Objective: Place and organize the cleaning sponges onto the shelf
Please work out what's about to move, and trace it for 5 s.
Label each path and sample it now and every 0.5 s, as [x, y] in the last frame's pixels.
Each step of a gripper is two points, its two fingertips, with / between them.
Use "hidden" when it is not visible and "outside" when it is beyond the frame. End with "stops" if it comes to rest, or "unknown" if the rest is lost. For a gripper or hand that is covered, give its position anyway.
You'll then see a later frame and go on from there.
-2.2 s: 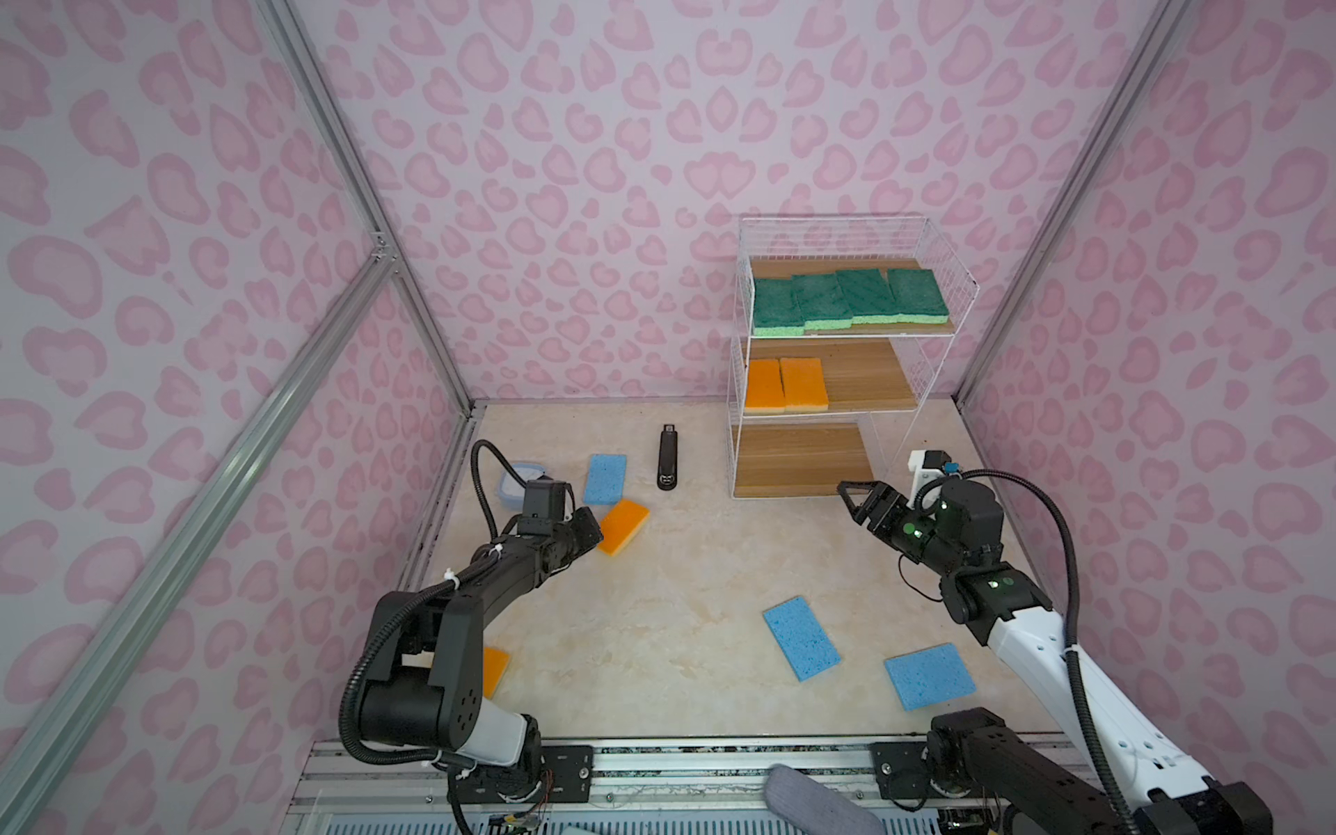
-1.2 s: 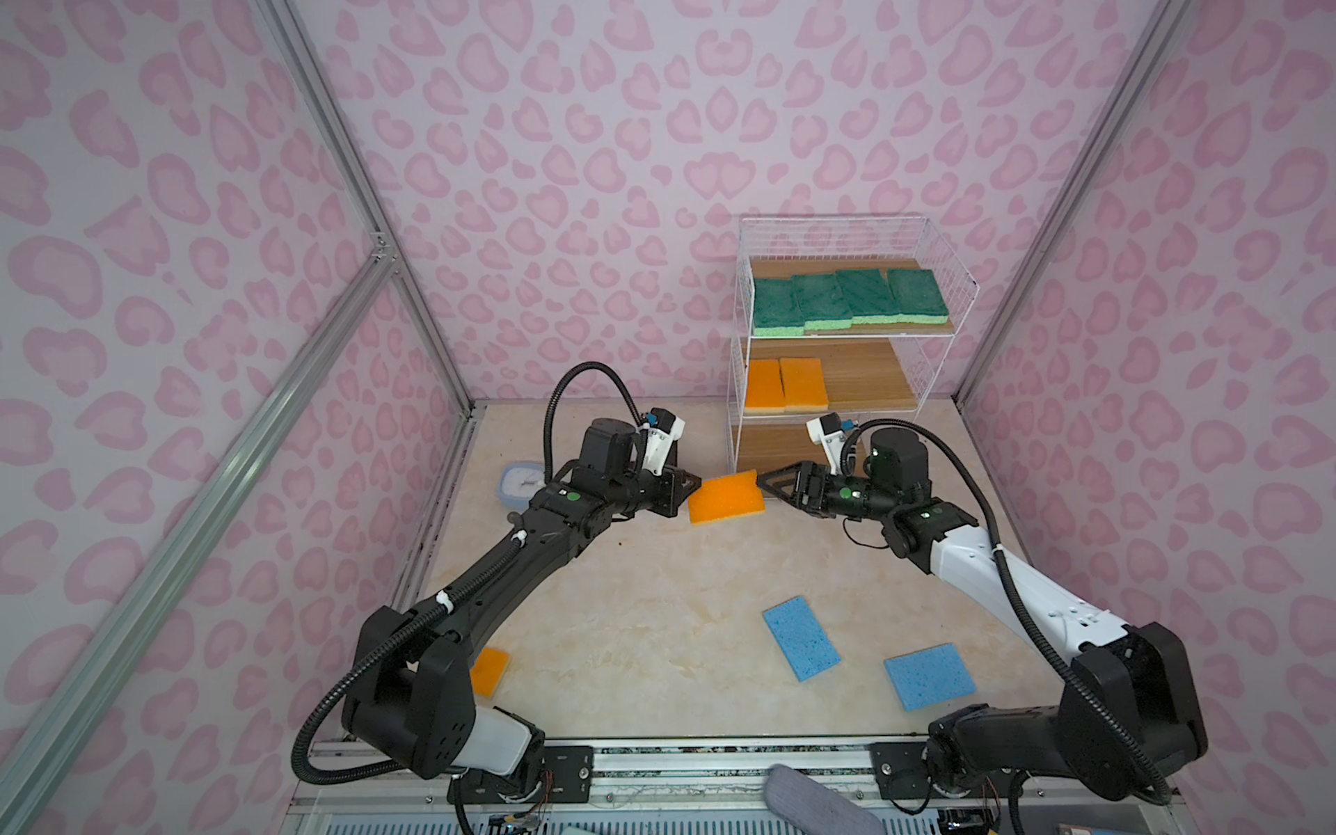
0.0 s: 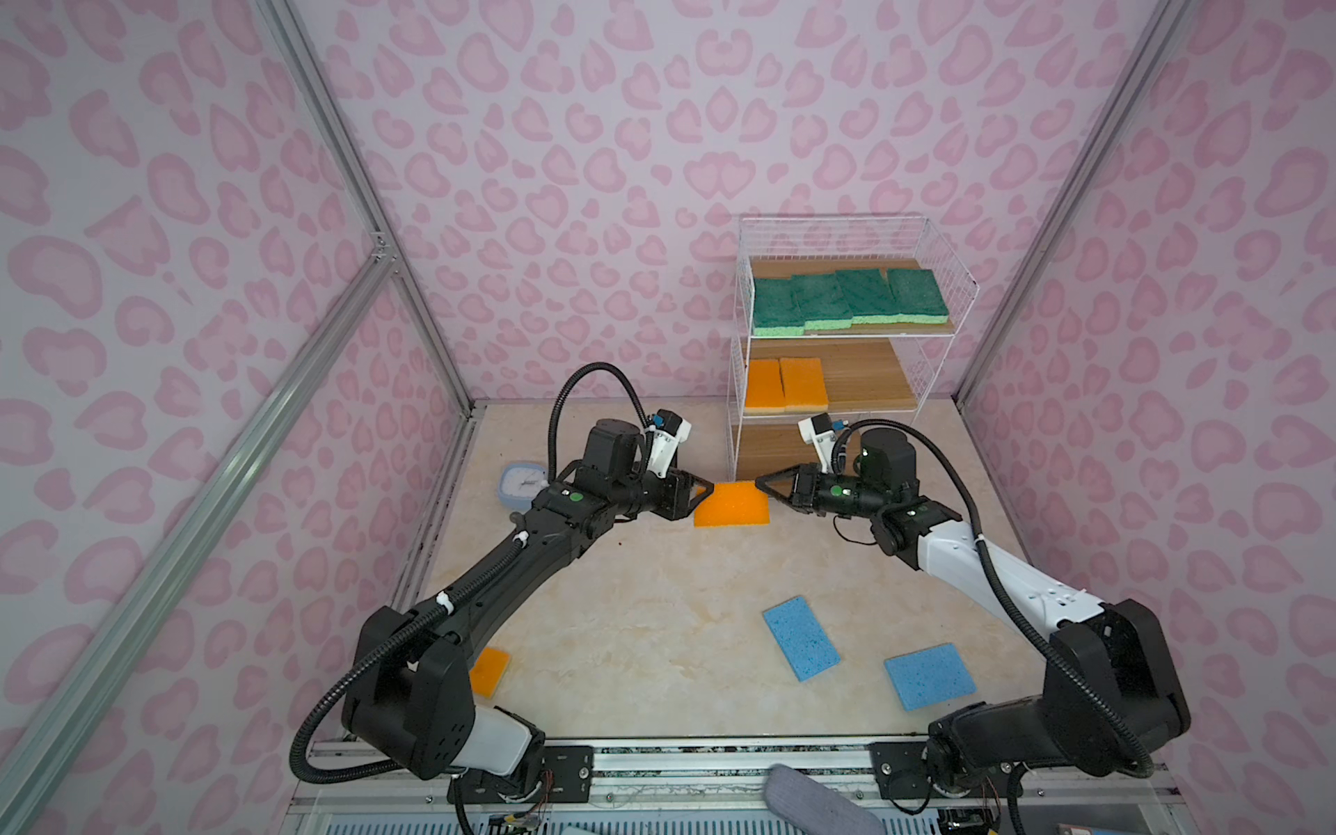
orange sponge: [731, 503] [789, 485] [861, 441] [875, 397] [864, 373] [857, 374] [852, 376] stops
robot's left gripper: [696, 482]/[713, 488] [636, 489]/[684, 491] [626, 522]/[673, 518] [624, 550]/[670, 546] [628, 554]/[672, 551] [628, 558]/[672, 555] [628, 559]/[672, 555] [628, 558]/[672, 553] [618, 545]/[665, 538] [526, 563]/[568, 524] [461, 645]/[483, 588]
robot's right gripper: [756, 482]/[757, 482] [824, 479]/[824, 479] [904, 455]/[905, 456] [908, 406]/[909, 407] [896, 375]/[896, 376] [883, 381]/[883, 382] [870, 384]/[872, 390] [858, 380]/[872, 409] [850, 378]/[877, 409] [867, 397]/[900, 425] [857, 435]/[888, 459]

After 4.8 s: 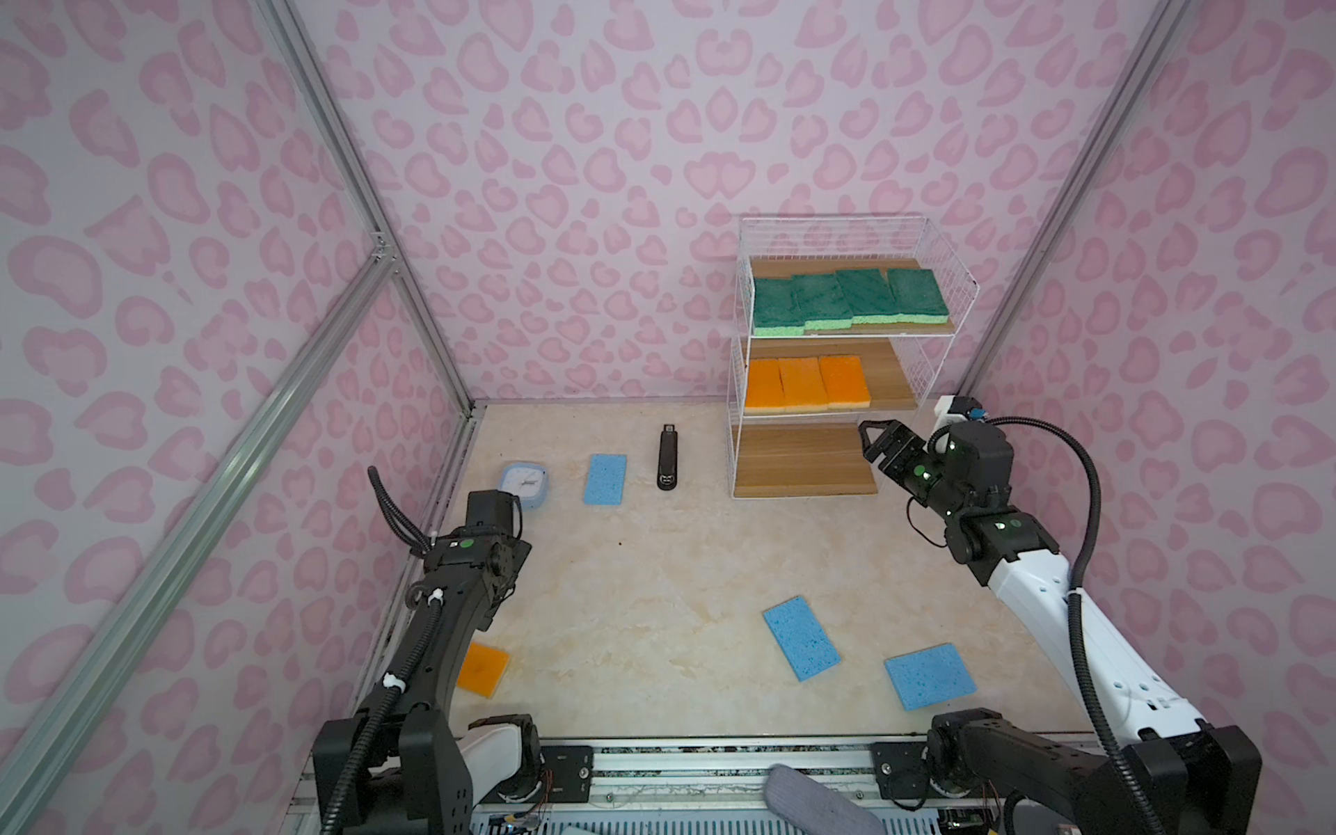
orange sponge: [482, 668] [482, 670] [482, 668] [510, 630] [591, 578] [646, 560] [691, 544] [689, 541] [689, 541] [700, 537] [769, 508]
robot's left gripper: [476, 608]/[507, 556] [458, 673]/[472, 615] [467, 690]/[479, 633] [480, 657]/[494, 618] [611, 562]/[643, 543] [671, 551]/[703, 537] [676, 535]/[708, 519] [675, 532]/[707, 515] [675, 531]/[707, 514] [661, 529]/[707, 508] [627, 547]/[677, 535]
robot's right gripper: [863, 424]/[894, 449] [851, 443]/[880, 466] [846, 446]/[876, 469] [842, 452]/[870, 475] [847, 462]/[875, 486] [797, 536]/[817, 547] [726, 552]/[738, 553] [707, 545]/[717, 547] [703, 541]/[707, 542] [714, 535]/[715, 535] [800, 518]/[802, 518]

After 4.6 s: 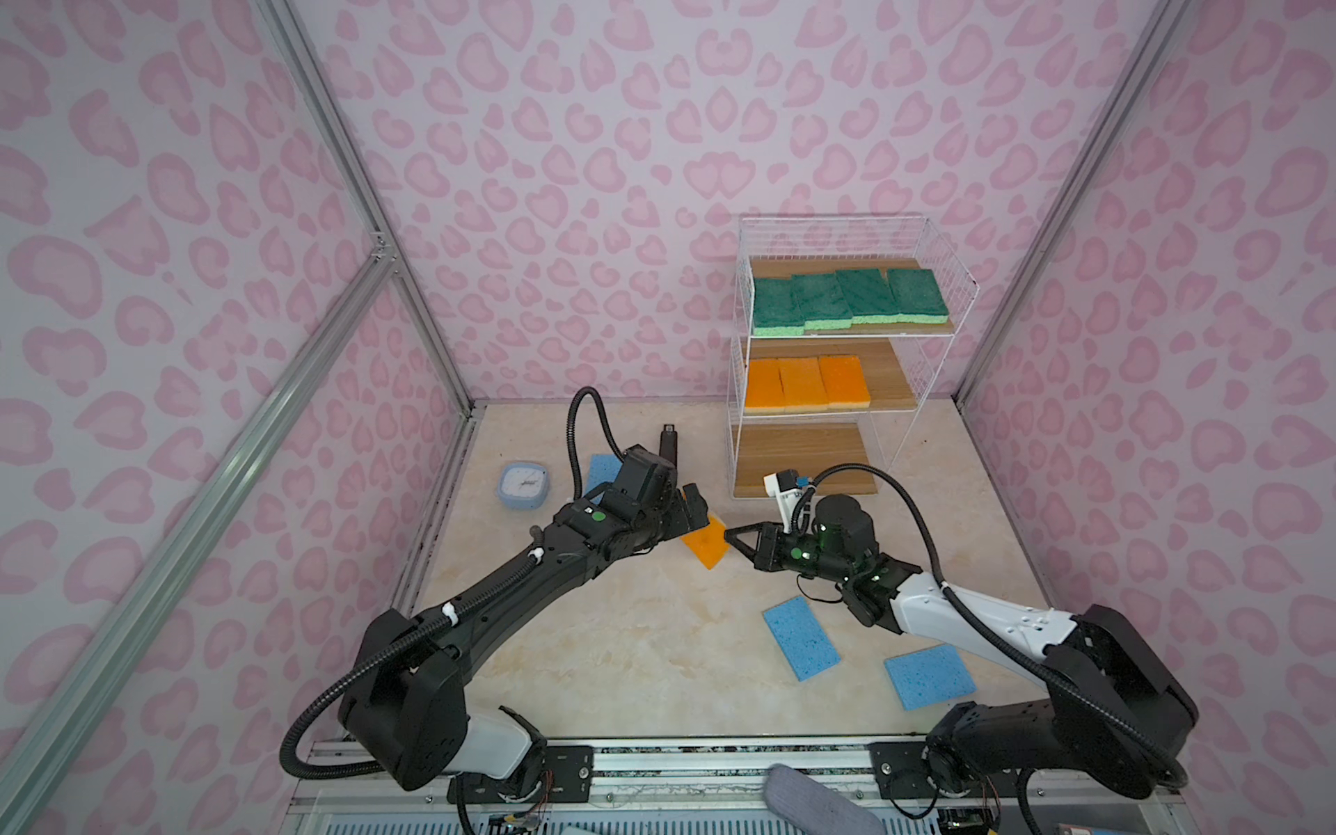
orange sponge: [708, 541] [792, 496] [876, 451] [902, 415] [902, 395] [898, 385] stops
robot's left gripper: [656, 523]/[704, 505] [622, 554]/[673, 542] [614, 568]/[666, 558] stops
robot's right gripper: [727, 533]/[729, 533] [831, 503]/[833, 503] [903, 465]/[904, 465] [929, 425]/[929, 426] [924, 409]/[924, 410] [917, 401]/[918, 402] [915, 393]/[916, 395] [912, 385]/[915, 388] [906, 382]/[922, 400] [911, 414]/[926, 428] [913, 414]/[914, 415]

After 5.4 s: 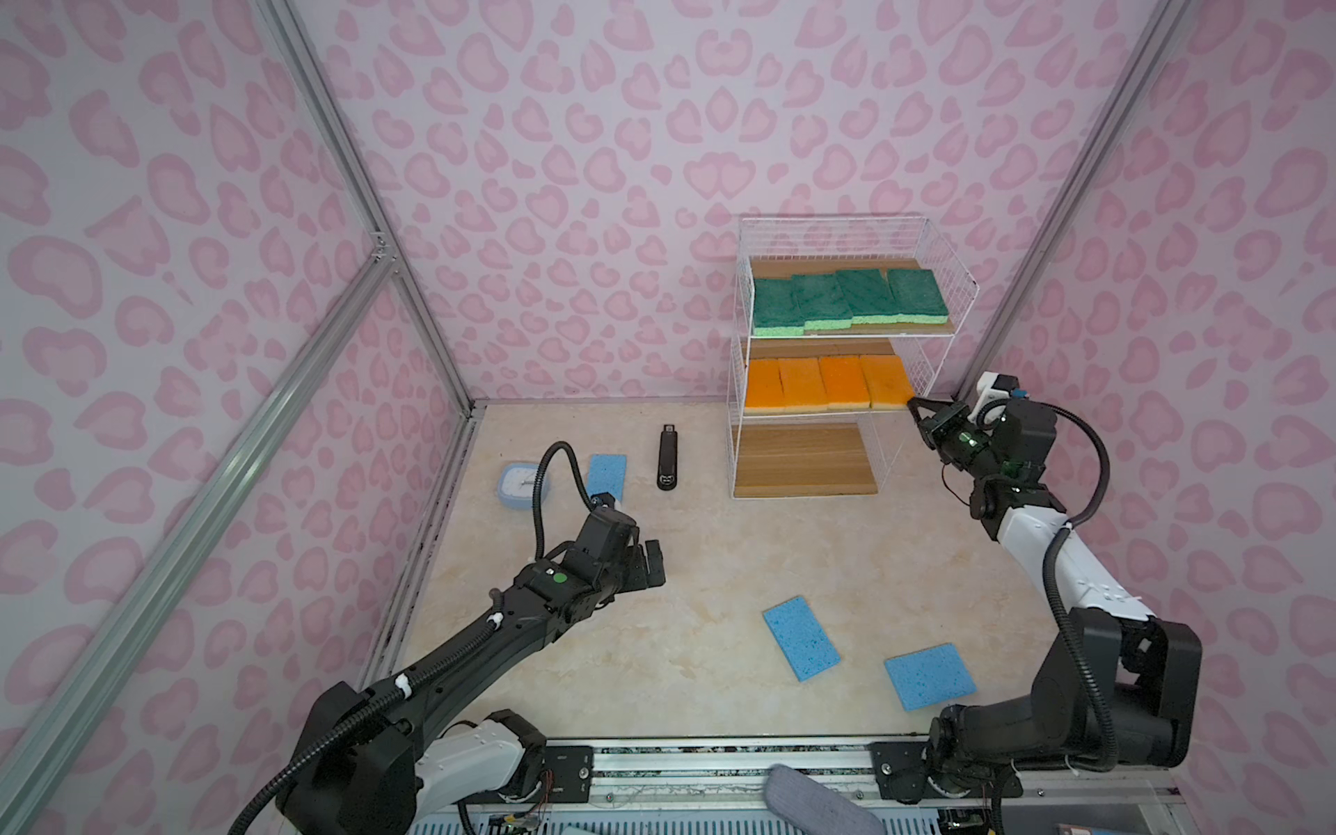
blue sponge: [802, 637] [802, 637] [802, 637] [802, 637] [802, 637] [786, 608] [771, 580] [756, 551] [756, 541] [758, 531] [771, 503]
robot's left gripper: [608, 564]/[661, 556] [607, 559]/[659, 551] [615, 561]/[661, 558] [689, 612]/[728, 614] [743, 626]/[783, 624] [771, 625]/[778, 625] [754, 589]/[755, 588] [727, 539]/[728, 538] [726, 526]/[727, 525] [719, 523]/[739, 511] [671, 542]/[713, 527]
robot's right gripper: [911, 400]/[911, 401] [908, 388]/[912, 398] [899, 421]/[911, 435] [873, 506]/[892, 523] [866, 531]/[886, 549] [860, 535]/[880, 553] [829, 550]/[852, 565] [786, 564]/[802, 569] [779, 552]/[783, 554] [781, 546]/[781, 546] [798, 514]/[798, 515]

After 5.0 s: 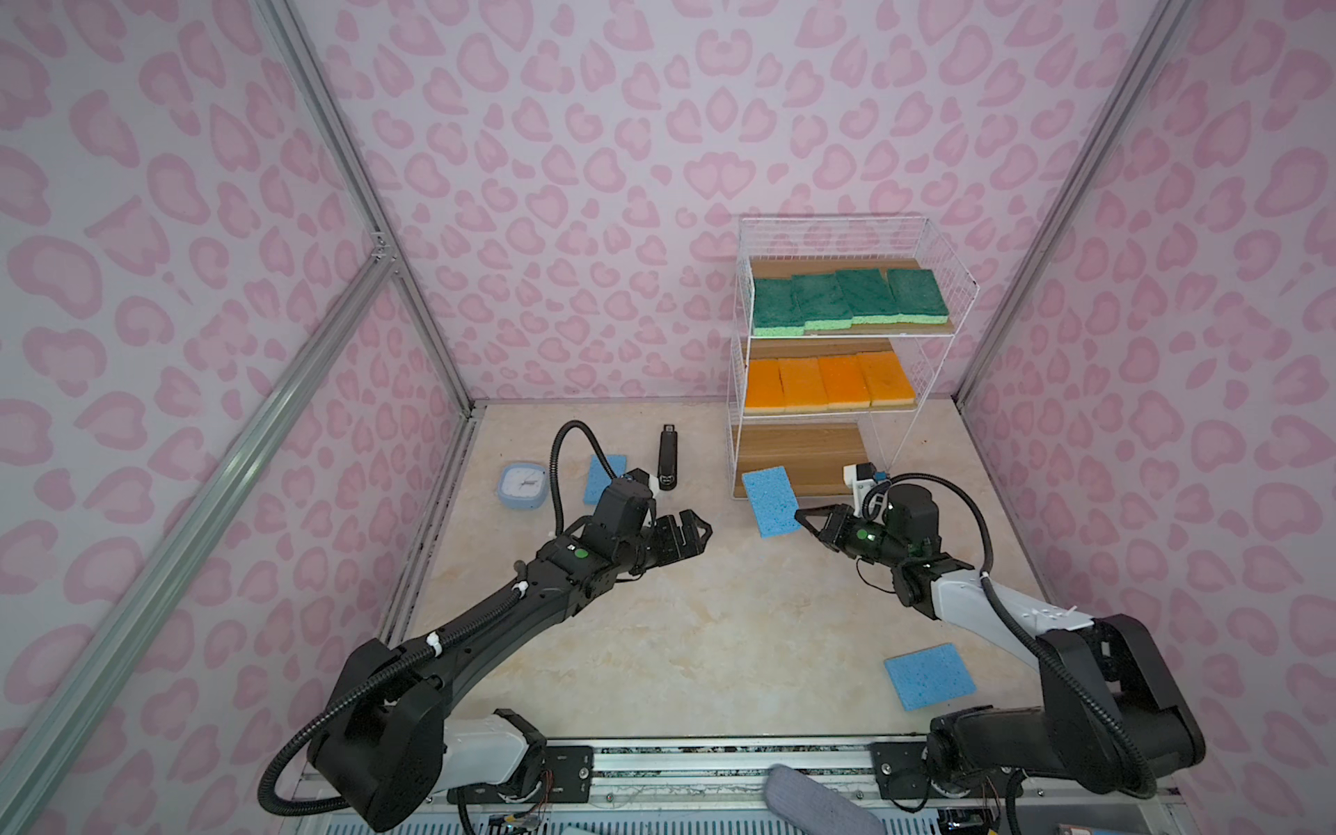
blue sponge: [772, 501] [764, 476] [754, 461] stops
blue sponge: [605, 478] [605, 478] [605, 478] [605, 478] [605, 478] [605, 478] [605, 478] [605, 478] [606, 476] [609, 470] [649, 474]
robot's left gripper: [668, 545]/[711, 530] [639, 584]/[685, 572] [631, 587]/[677, 575] [626, 585]/[672, 572] [614, 569]/[661, 550] [592, 522]/[622, 506] [566, 490]/[585, 480] [571, 495]/[593, 485] [586, 490]/[594, 486] [594, 484]/[595, 483] [637, 478]/[638, 478]
robot's right gripper: [797, 513]/[798, 514] [785, 487]/[785, 487] [770, 473]/[771, 473] [770, 480]/[770, 480] [767, 469]/[779, 481] [792, 464]/[808, 474] [807, 508]/[823, 514] [840, 530]/[859, 534] [837, 540]/[857, 547] [831, 540]/[854, 550] [761, 519]/[780, 528]

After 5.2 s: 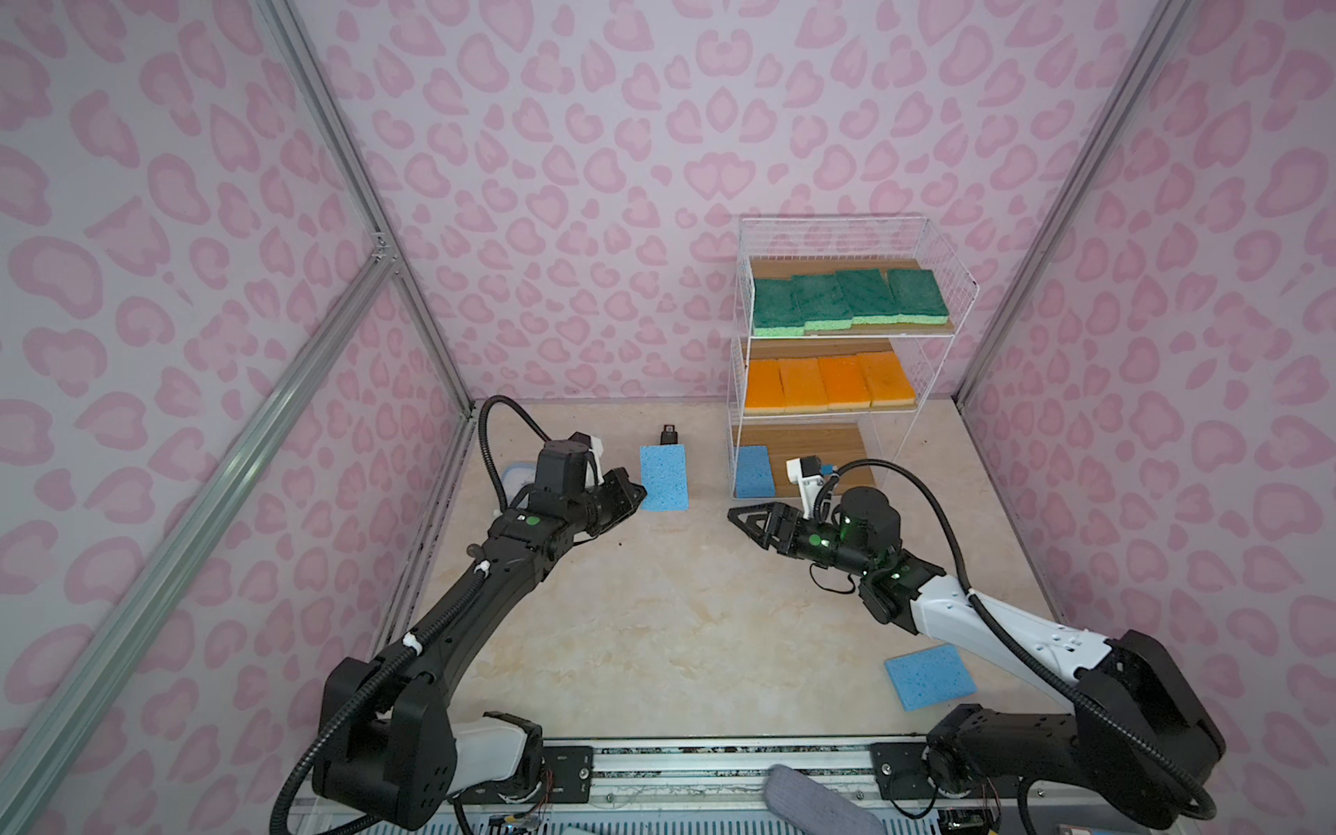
blue sponge: [664, 476] [664, 478] [664, 479] [692, 487] [761, 505] [797, 498] [798, 485] [795, 475] [794, 467] stops
robot's left gripper: [644, 491]/[645, 490] [644, 491]/[644, 490] [644, 497]/[645, 496] [631, 510]/[660, 490] [621, 534]/[661, 514] [618, 538]/[659, 520] [617, 539]/[659, 521] [614, 540]/[656, 523] [612, 541]/[654, 524] stops
robot's right gripper: [729, 513]/[745, 519] [686, 512]/[697, 517] [679, 507]/[684, 511] [697, 508]/[697, 508] [774, 538]/[775, 538] [809, 501]/[810, 501] [807, 499]/[807, 499] [818, 495]/[819, 496] [807, 486]/[809, 487] [799, 474]/[813, 482] [798, 478]/[819, 488]

